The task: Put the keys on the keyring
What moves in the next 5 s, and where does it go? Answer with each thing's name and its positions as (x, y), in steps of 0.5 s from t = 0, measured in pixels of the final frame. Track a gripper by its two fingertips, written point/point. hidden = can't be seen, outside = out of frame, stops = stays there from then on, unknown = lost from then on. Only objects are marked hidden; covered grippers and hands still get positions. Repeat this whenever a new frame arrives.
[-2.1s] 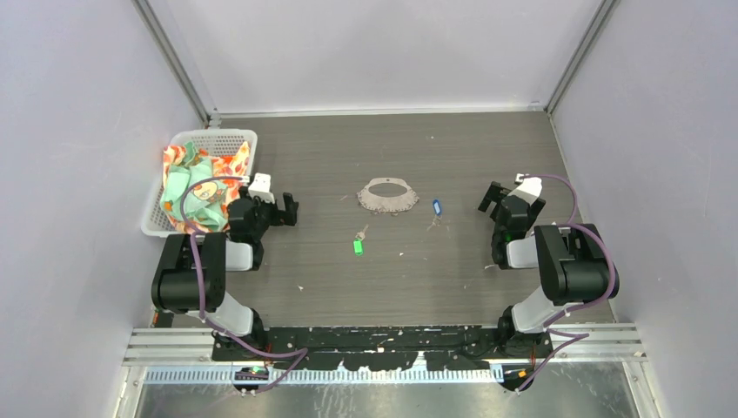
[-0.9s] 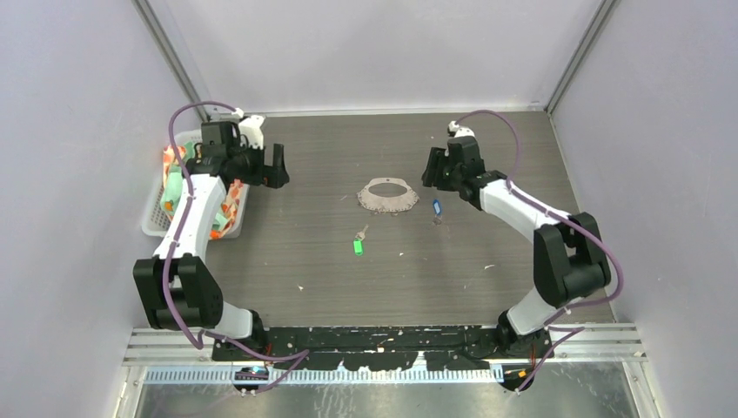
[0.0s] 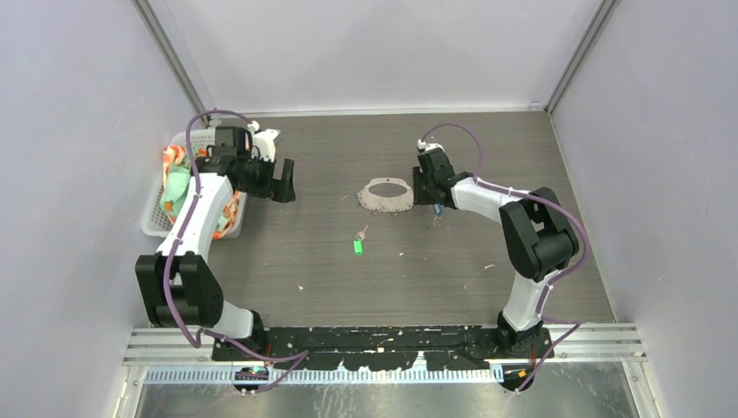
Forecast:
large flat metal keyring: (387, 195) (386, 194) (386, 197) (384, 220) (368, 261) (344, 268) (319, 273) (322, 278) (326, 278) (325, 275) (314, 272)
robot's left gripper: (265, 190)/(295, 197) (267, 190)/(296, 198) (280, 179)/(305, 193) (300, 179)/(309, 206) (314, 232)/(315, 255) (315, 249)/(315, 263) (315, 259)/(315, 267) (315, 261)/(315, 263) (315, 257)/(315, 258) stops
robot's right gripper: (416, 199)/(424, 198) (419, 199)/(419, 199) (398, 180)/(398, 180) (360, 196)/(360, 196) (341, 245)/(341, 245) (323, 268)/(323, 268) (319, 262)/(319, 262) (315, 261)/(315, 261) (316, 262)/(316, 262) (315, 260)/(315, 260) (322, 265)/(325, 247)

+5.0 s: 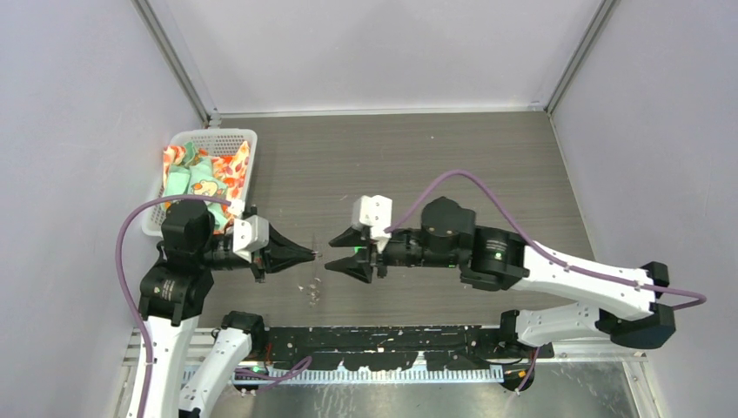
large flat metal keyring: (314, 271) (316, 284) (316, 295) (315, 300) (325, 288) (329, 282) (333, 273) (321, 290) (322, 283) (331, 276) (342, 284)
robot's left gripper: (315, 252)/(315, 253) (315, 277)/(315, 278) (317, 273)/(317, 273) (316, 272)/(316, 273) (319, 267)/(318, 268) (319, 267)/(318, 269) (320, 265)/(320, 266) (319, 264)/(319, 265) (320, 260)/(318, 269) stops
robot's right gripper: (326, 265)/(328, 244) (349, 261)/(354, 236) (346, 267)/(350, 245) (352, 267)/(355, 247) (335, 272)/(336, 257) (327, 267)/(328, 258) (325, 272)/(326, 261) (322, 272)/(323, 263) (321, 262)/(321, 262) (334, 255)/(334, 255) (341, 273)/(341, 273)

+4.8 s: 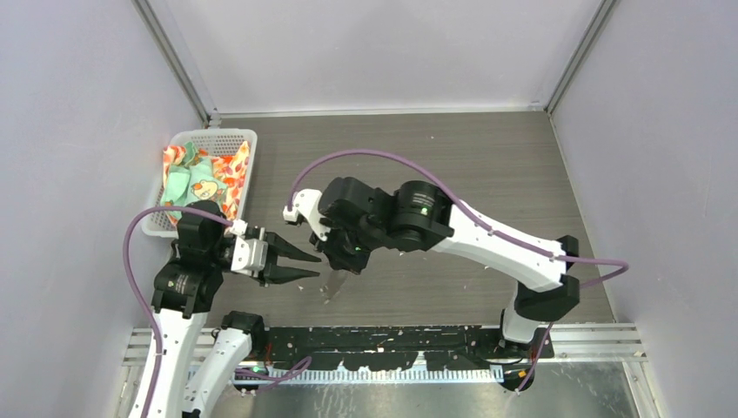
large flat metal keyring: (338, 275) (341, 292) (330, 291) (321, 277) (330, 275) (328, 278) (327, 273) (330, 281) (332, 286) (331, 288) (332, 293)
robot's left gripper: (321, 260)/(320, 271) (323, 261)/(322, 274) (324, 265)/(322, 276) (324, 265)/(321, 277) (323, 267)/(322, 270) (323, 261)/(323, 262) (325, 255)/(325, 256) (326, 272)/(326, 273) (326, 278)/(326, 279) stops
robot's right gripper: (335, 266)/(335, 266) (339, 272)/(339, 272) (344, 263)/(344, 263) (325, 266)/(325, 266) (321, 266)/(321, 266) (321, 261)/(321, 261) (324, 267)/(329, 247) (322, 267)/(324, 252) (327, 277)/(327, 266) (322, 280)/(322, 271) (320, 274)/(320, 274)

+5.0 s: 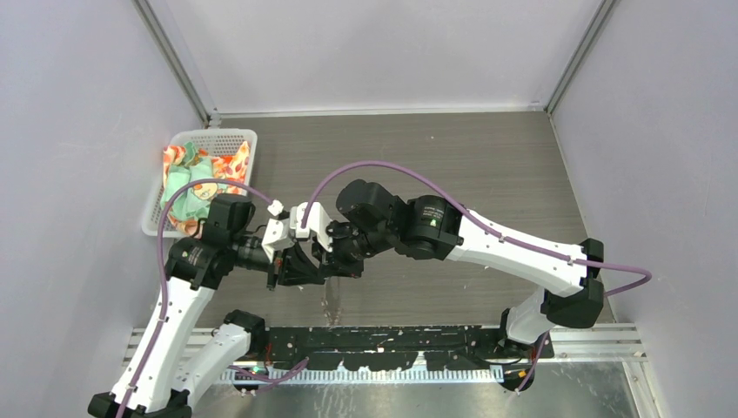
large flat metal keyring: (332, 293) (338, 292) (342, 283) (340, 272) (342, 263) (338, 273) (328, 295) (338, 262) (328, 292) (333, 276) (334, 294)
robot's left gripper: (326, 279)/(325, 280) (328, 270)/(326, 280) (331, 262)/(329, 277) (330, 262)/(329, 270) (330, 263)/(330, 264) (329, 267)/(327, 279) (328, 269)/(327, 270) (327, 264)/(327, 265) (327, 267)/(327, 268) stops
robot's right gripper: (320, 274)/(320, 274) (327, 272)/(327, 272) (327, 264)/(327, 264) (323, 256)/(323, 256) (324, 255)/(324, 255) (328, 261)/(328, 261) (327, 263)/(327, 263) (330, 270)/(333, 252) (341, 269)/(342, 247) (335, 276)/(334, 262) (328, 276)/(328, 268)

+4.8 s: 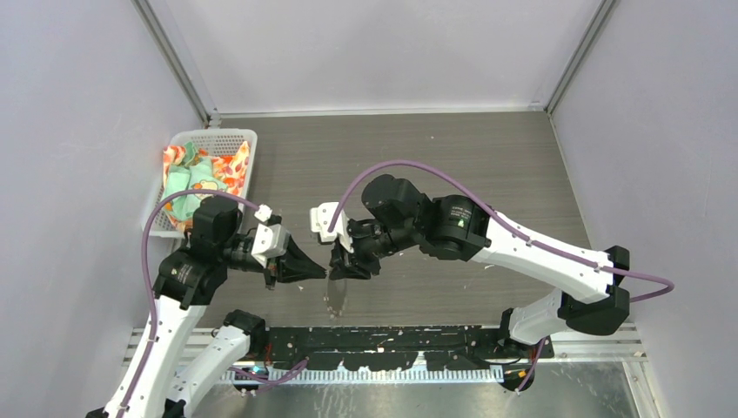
large flat metal keyring: (336, 286) (332, 309) (335, 301) (337, 295) (339, 302) (329, 276) (330, 275) (331, 274) (333, 282) stops
robot's right gripper: (331, 277)/(330, 267) (325, 271)/(325, 271) (326, 267)/(326, 267) (331, 274)/(331, 265) (330, 270)/(330, 269) (332, 268)/(332, 268) (334, 264)/(334, 264) (330, 262)/(330, 262) (329, 263)/(329, 262) (346, 260)/(349, 240) (355, 249)/(363, 229)

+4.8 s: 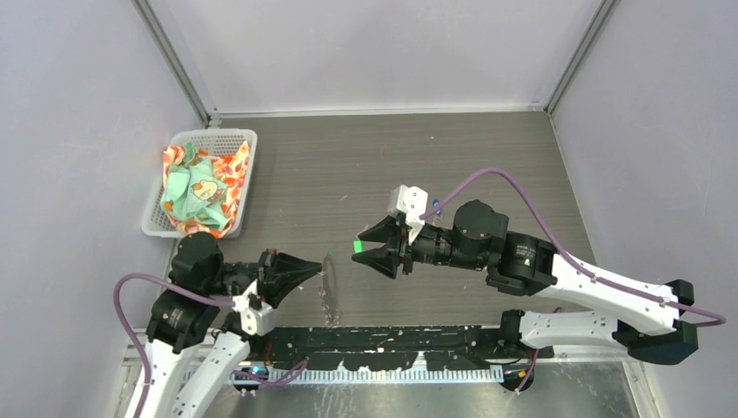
large flat metal keyring: (330, 290) (331, 272) (334, 262) (334, 265) stops
key with blue tag: (436, 212) hidden hidden hidden hidden hidden (423, 217) (424, 218) (426, 219) (425, 220) (422, 224)
robot's left gripper: (322, 265)/(322, 266) (326, 259)/(326, 260) (331, 251)/(331, 252) stops
robot's right gripper: (353, 255)/(358, 236) (386, 204)/(412, 194) (432, 216)/(453, 217) (433, 215)/(445, 214) (426, 213)/(435, 212) (403, 216)/(413, 212) (409, 207)/(419, 204) (415, 213)/(430, 210) (412, 213)/(425, 211) (415, 215)/(428, 213) (416, 221)/(427, 222)

